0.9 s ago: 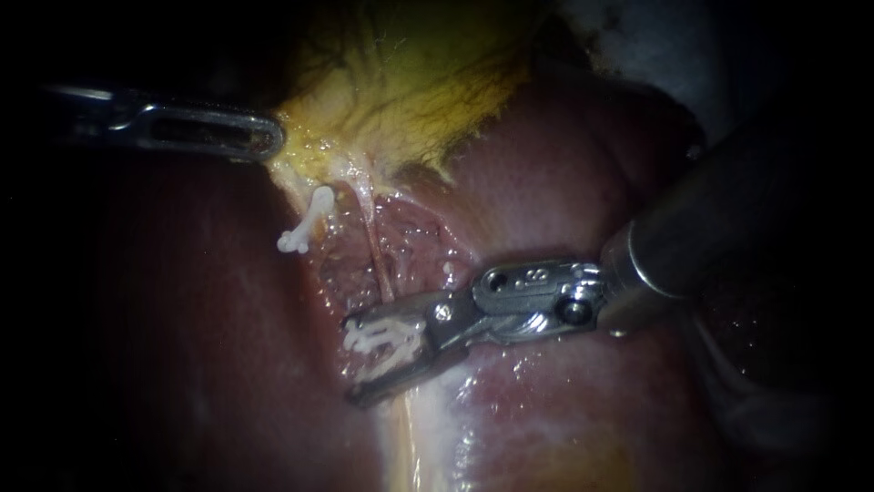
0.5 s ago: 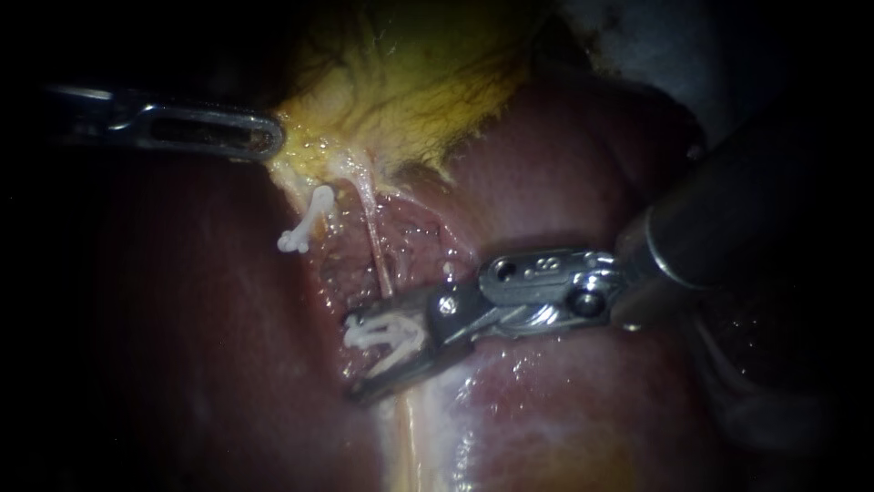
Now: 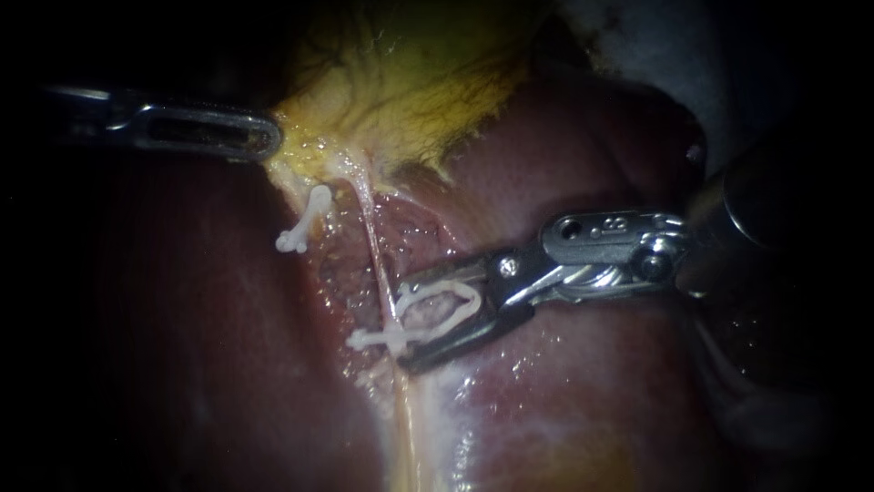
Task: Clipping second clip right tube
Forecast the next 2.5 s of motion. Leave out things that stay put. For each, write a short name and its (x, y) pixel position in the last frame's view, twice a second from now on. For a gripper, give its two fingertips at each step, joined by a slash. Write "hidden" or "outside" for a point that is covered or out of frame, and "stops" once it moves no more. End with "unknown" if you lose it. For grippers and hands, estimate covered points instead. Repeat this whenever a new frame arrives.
white surgical clip: (437, 312) (420, 315) (403, 319) (390, 320) (383, 319) (377, 317)
right gripper: (397, 288)/(403, 366) (377, 298)/(383, 367) (357, 308)/(364, 368) (342, 316)/(349, 365) (332, 321)/(339, 355) (325, 325)/(332, 347)

